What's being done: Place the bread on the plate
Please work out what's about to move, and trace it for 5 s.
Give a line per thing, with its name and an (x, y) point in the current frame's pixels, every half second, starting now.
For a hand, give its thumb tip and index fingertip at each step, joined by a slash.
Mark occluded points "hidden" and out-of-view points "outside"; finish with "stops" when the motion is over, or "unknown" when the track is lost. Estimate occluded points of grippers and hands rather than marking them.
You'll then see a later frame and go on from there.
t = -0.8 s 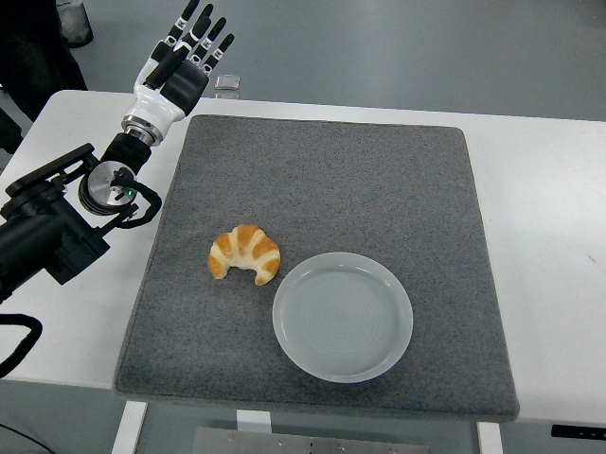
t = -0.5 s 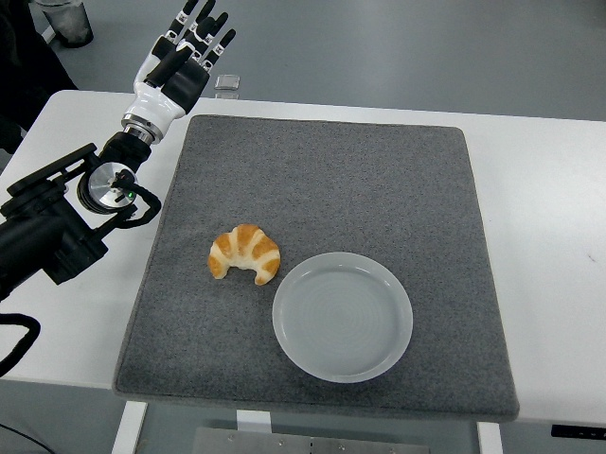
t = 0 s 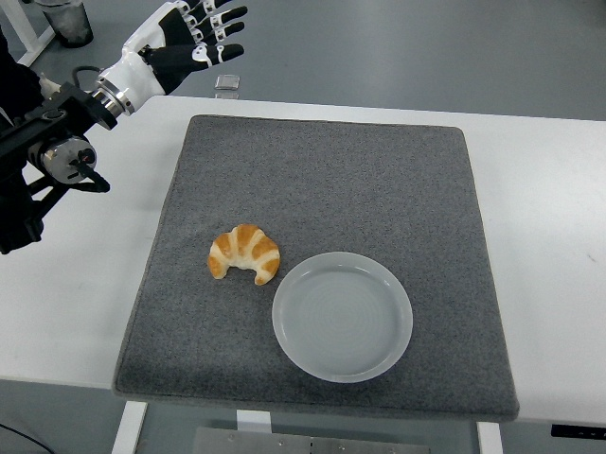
croissant bread: (244, 253) (244, 253) (244, 253) (244, 253) (244, 253) (244, 252) (248, 242) (243, 248) (242, 243) (263, 175) (320, 116)
black and white robot hand: (242, 49)/(230, 0) (225, 163)/(267, 101) (220, 238)/(279, 179) (228, 271)/(285, 218) (236, 275)/(288, 225) (242, 274)/(288, 228) (247, 260)/(286, 228) (244, 262)/(277, 241) (244, 255)/(275, 239) (266, 188)/(300, 168) (323, 133)/(364, 107)

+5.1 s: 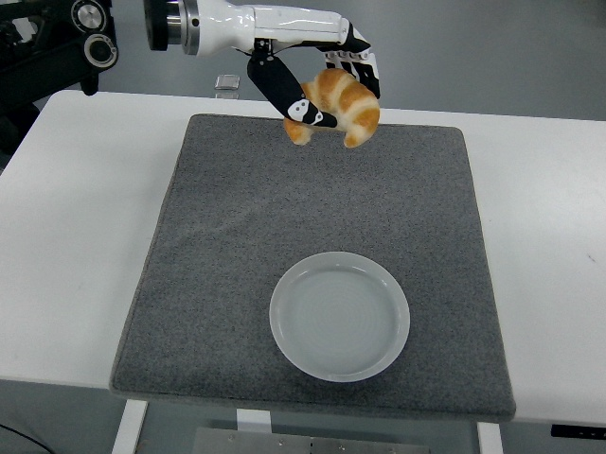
croissant bread: (333, 106) (403, 187) (371, 271) (346, 313) (334, 314) (338, 306) stops
black and white robot hand: (336, 123)/(379, 96) (404, 202)/(451, 182) (369, 285)/(413, 274) (345, 324)/(384, 319) (333, 325)/(371, 320) (332, 319)/(375, 311) (329, 319)/(413, 280) (381, 151)/(433, 56) outside outside (150, 34)/(146, 0)

